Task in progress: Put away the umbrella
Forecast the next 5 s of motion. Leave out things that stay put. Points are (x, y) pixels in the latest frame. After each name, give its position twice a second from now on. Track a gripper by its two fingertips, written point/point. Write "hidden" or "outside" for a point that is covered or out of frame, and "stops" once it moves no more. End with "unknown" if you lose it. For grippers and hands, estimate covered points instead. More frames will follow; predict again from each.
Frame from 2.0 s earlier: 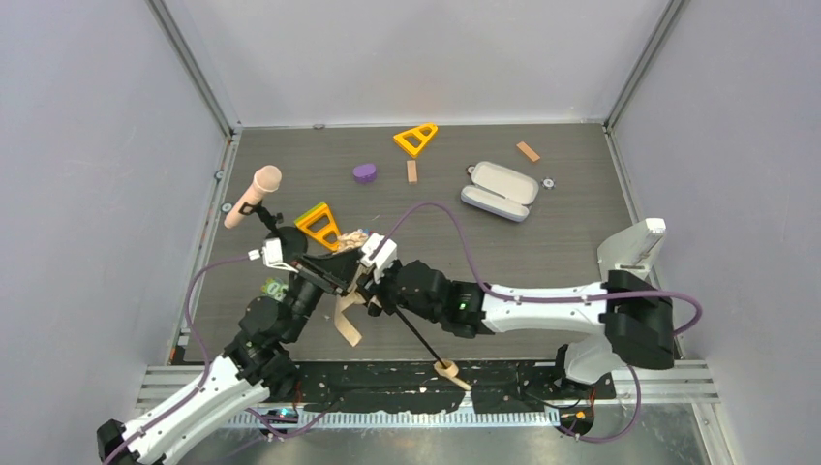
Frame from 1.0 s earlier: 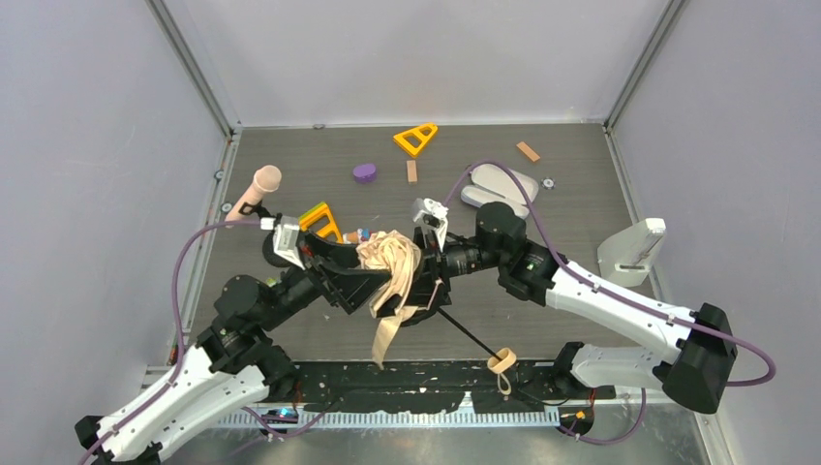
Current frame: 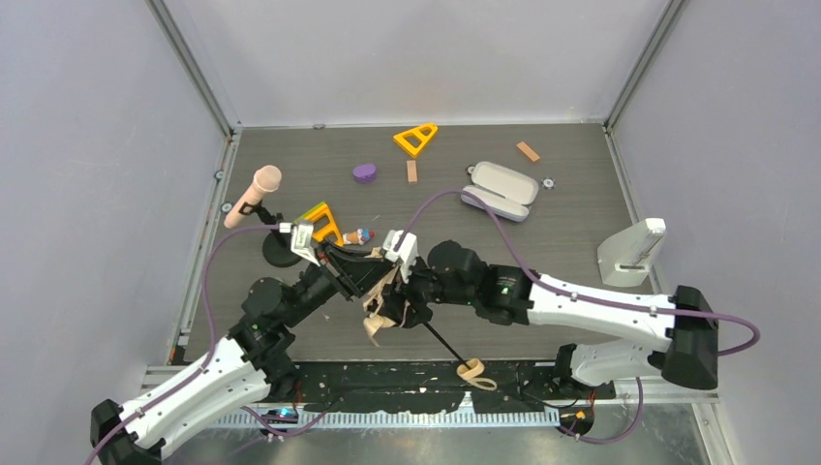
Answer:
beige folding umbrella: (405, 304) (392, 298) (392, 290) (408, 283) (417, 289) (417, 305) (408, 306) (400, 303) (414, 291) (429, 278) (423, 297)
robot's left gripper: (393, 255)/(396, 259) (365, 247)/(370, 247) (355, 244)/(359, 243) (331, 242)/(344, 260) (379, 250)/(394, 279) (397, 262)/(399, 268) (393, 260)/(397, 265) (376, 254)/(382, 254) (366, 253)/(372, 252) (345, 242)/(359, 260) (386, 250)/(400, 275)
robot's right gripper: (375, 311)/(387, 283) (358, 288)/(379, 263) (357, 280)/(372, 263) (385, 256)/(397, 239) (387, 302)/(382, 284) (387, 314)/(381, 299) (373, 305)/(383, 280) (363, 289)/(385, 265) (366, 282)/(379, 269) (394, 259)/(403, 246) (389, 301)/(387, 287)

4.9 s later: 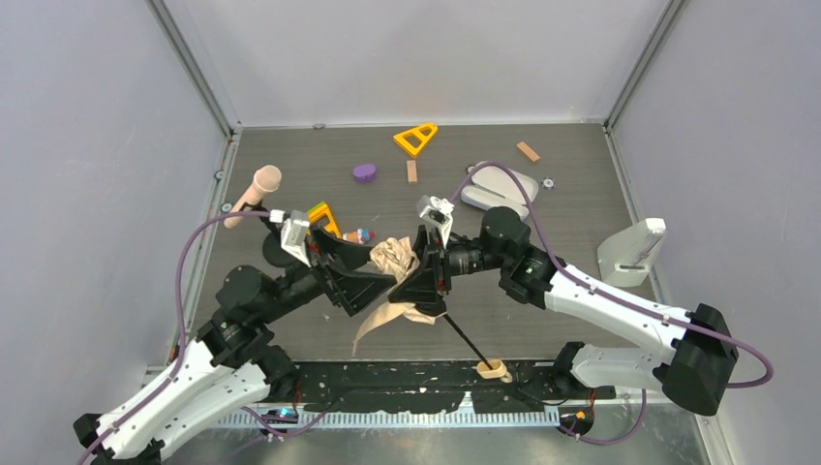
robot's left gripper: (383, 249)/(397, 275) (404, 261)/(405, 265) (398, 259)/(401, 261) (380, 253)/(384, 253) (355, 240)/(366, 257) (375, 240)/(388, 270) (401, 246)/(410, 275) (401, 262)/(403, 266) (393, 267)/(396, 269) (378, 266)/(383, 265) (366, 262)/(379, 261)
robot's right gripper: (390, 297)/(388, 283) (388, 310)/(386, 296) (378, 296)/(393, 273) (369, 284)/(389, 264) (395, 256)/(411, 241) (395, 286)/(393, 270) (395, 300)/(388, 284) (389, 295)/(389, 280) (379, 297)/(393, 270) (368, 291)/(386, 268) (368, 288)/(386, 267)

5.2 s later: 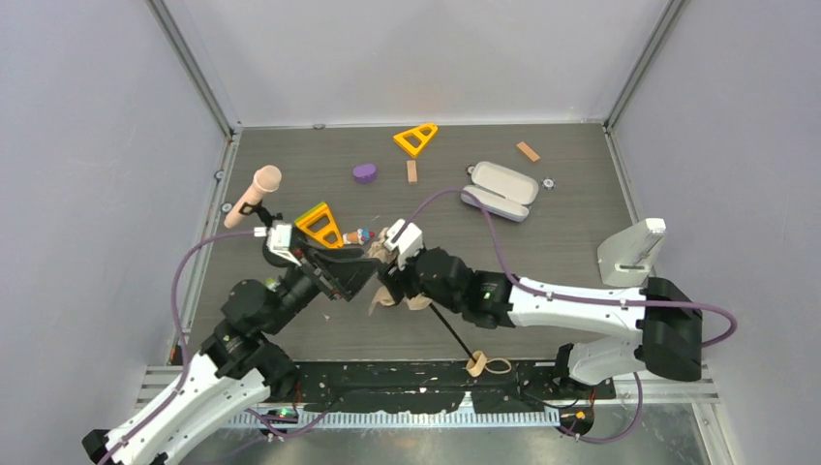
beige folding umbrella: (414, 292) (430, 282) (439, 277) (440, 277) (443, 276) (446, 287) (445, 290) (442, 292) (434, 301) (432, 310) (433, 316)
robot's left gripper: (361, 248)/(378, 256) (368, 254)/(381, 287) (400, 287)/(400, 322) (402, 324)/(401, 326) (386, 286)/(386, 287) (390, 273)/(391, 274) (392, 266)/(392, 267) (387, 274)/(398, 300) (393, 264)/(402, 286) (409, 265)/(414, 285) (414, 284)/(419, 303)
robot's right gripper: (380, 276)/(398, 257) (406, 257)/(417, 239) (406, 277)/(409, 256) (407, 275)/(410, 255) (413, 273)/(416, 254) (417, 287)/(419, 269) (415, 295)/(419, 277) (412, 289)/(419, 272) (406, 303)/(409, 286) (406, 315)/(408, 298) (407, 319)/(410, 302)

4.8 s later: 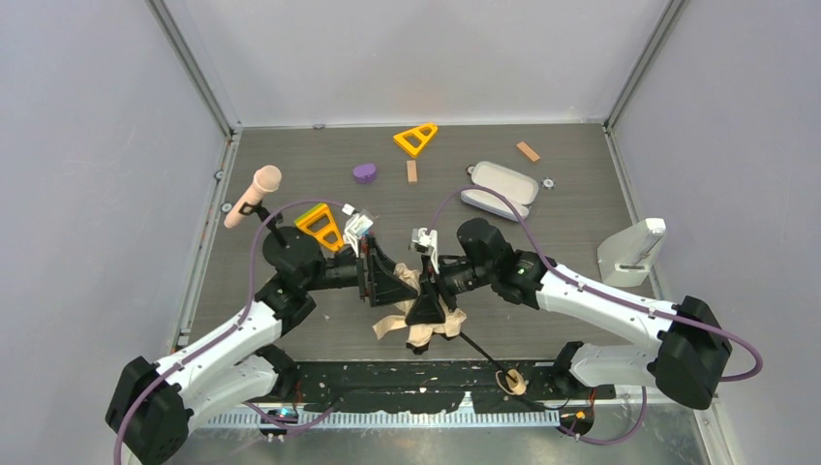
beige folding umbrella: (432, 316) (434, 315) (434, 315) (433, 313) (430, 312) (427, 312) (432, 303) (437, 291) (435, 305) (431, 310) (430, 313)
robot's left gripper: (414, 279)/(418, 292) (412, 293)/(418, 307) (412, 283)/(416, 294) (412, 287)/(412, 288) (403, 285)/(405, 286) (395, 287)/(397, 287) (388, 291)/(391, 290) (374, 269)/(388, 275) (388, 257)/(398, 282) (409, 270)/(413, 300) (416, 284)/(418, 304)
robot's right gripper: (408, 320)/(410, 304) (407, 317)/(410, 301) (408, 318)/(410, 301) (406, 314)/(412, 296) (399, 302)/(411, 284) (397, 302)/(412, 279) (398, 303)/(405, 290) (407, 284)/(418, 270) (403, 312)/(403, 296) (403, 326)/(398, 312) (401, 326)/(397, 313)

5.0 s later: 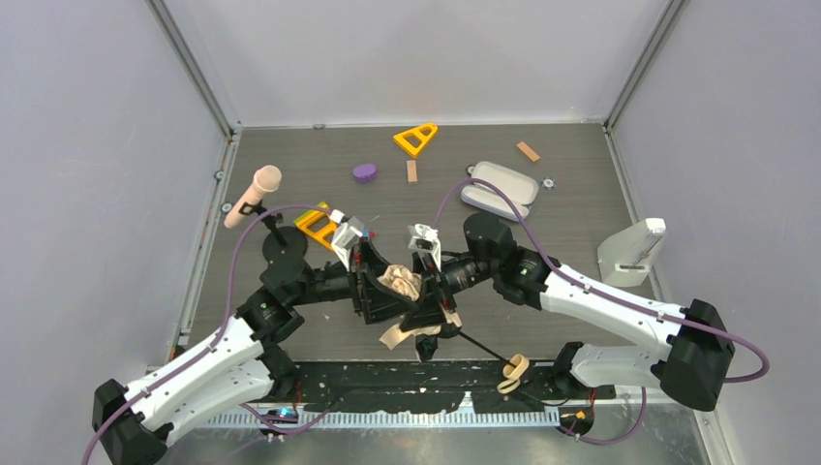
robot's left gripper: (416, 283)/(418, 305) (410, 286)/(411, 294) (407, 293)/(409, 299) (402, 286)/(406, 290) (395, 284)/(401, 286) (390, 281)/(396, 281) (387, 262)/(401, 280) (382, 256)/(393, 291) (414, 273)/(414, 314) (422, 297)/(422, 301) (416, 285)/(417, 289)
robot's right gripper: (401, 326)/(397, 313) (403, 325)/(399, 312) (398, 324)/(400, 308) (397, 308)/(408, 286) (399, 303)/(415, 281) (402, 298)/(417, 280) (408, 290)/(420, 271) (407, 325)/(405, 305) (407, 340)/(398, 322) (411, 343)/(402, 326) (398, 317)/(401, 298)

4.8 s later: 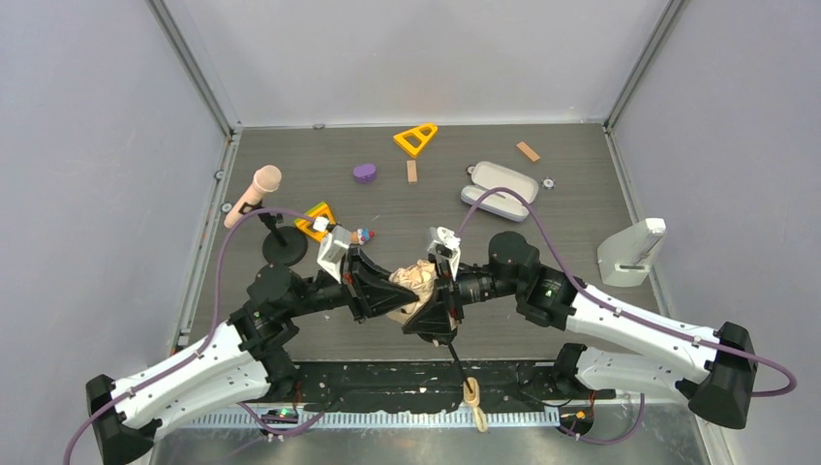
beige folding umbrella: (431, 316) (423, 303) (418, 296) (414, 291) (424, 281) (442, 269) (440, 289) (437, 297) (436, 295) (434, 291) (428, 288)
robot's left gripper: (419, 289)/(419, 294) (410, 275)/(412, 278) (402, 266)/(404, 269) (394, 259)/(397, 262) (382, 253)/(392, 263) (361, 248)/(377, 287) (397, 246)/(406, 295) (415, 246)/(421, 292) (429, 267)/(429, 277) (413, 262)/(415, 266) (403, 257)/(406, 261)
robot's right gripper: (403, 326)/(402, 308) (394, 295)/(406, 278) (392, 280)/(414, 264) (390, 268)/(413, 255) (387, 265)/(408, 251) (415, 252)/(426, 236) (416, 310)/(404, 292) (418, 326)/(401, 309) (419, 329)/(403, 312) (410, 306)/(402, 292) (401, 290)/(403, 275)

